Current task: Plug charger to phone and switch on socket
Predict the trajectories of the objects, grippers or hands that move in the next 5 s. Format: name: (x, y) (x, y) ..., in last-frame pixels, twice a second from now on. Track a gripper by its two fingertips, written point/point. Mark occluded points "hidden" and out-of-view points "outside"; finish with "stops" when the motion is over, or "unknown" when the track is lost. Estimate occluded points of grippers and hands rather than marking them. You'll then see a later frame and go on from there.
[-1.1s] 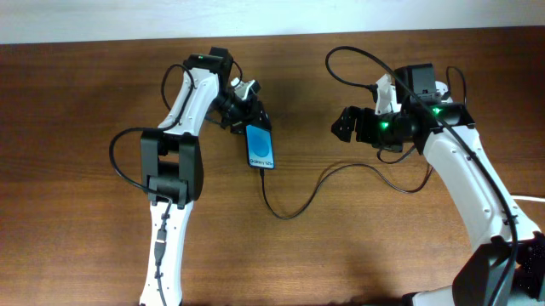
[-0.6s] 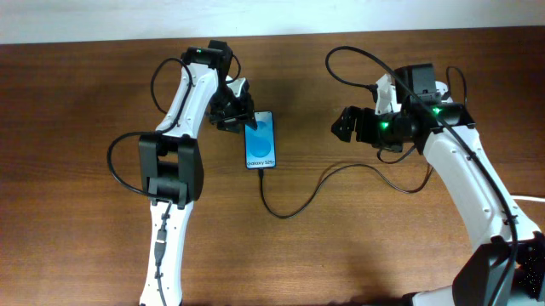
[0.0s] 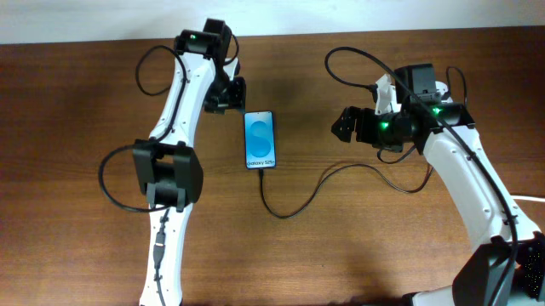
robot's left gripper: (226, 112)/(245, 110) (225, 103)/(243, 102) (220, 83)/(240, 82) (195, 57)/(226, 58) (188, 57)/(233, 58) stops
robot's right gripper: (334, 129)/(368, 136) (334, 129)/(369, 136) (336, 123)/(371, 131) (459, 78)/(493, 97) (535, 85)/outside (484, 103)/(507, 121) (473, 112)/(498, 128) (452, 115)/(476, 129) (450, 117)/(472, 133) (449, 113)/(470, 131) (436, 120)/(456, 138)

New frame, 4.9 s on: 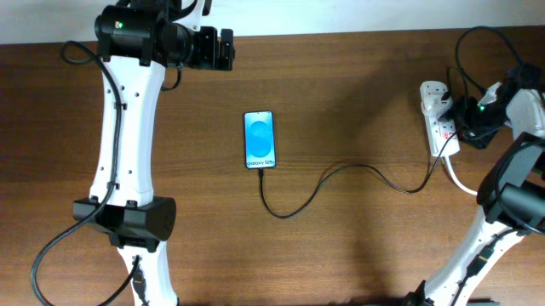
robot's left gripper: (188, 54)/(233, 55) (188, 54)/(233, 55) (188, 54)/(233, 55) (188, 54)/(233, 55) (188, 54)/(233, 55) (188, 54)/(233, 55) (188, 54)/(233, 55) (188, 54)/(233, 55) (188, 53)/(233, 56) (146, 133)/(194, 135) (149, 189)/(196, 196)
robot's right gripper: (439, 120)/(460, 138) (515, 110)/(539, 133) (478, 52)/(541, 56) (435, 126)/(501, 109) (378, 178)/(425, 167) (378, 187)/(423, 181) stops

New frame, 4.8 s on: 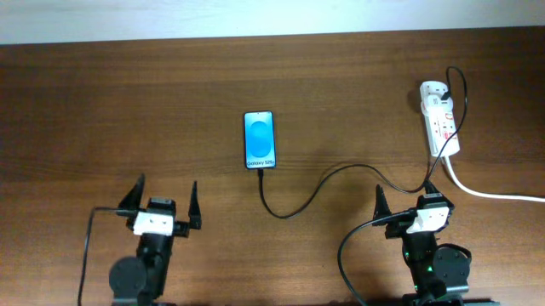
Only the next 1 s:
robot's left gripper: (144, 176)/(193, 182) (147, 191)/(194, 197) (147, 191)/(194, 197)

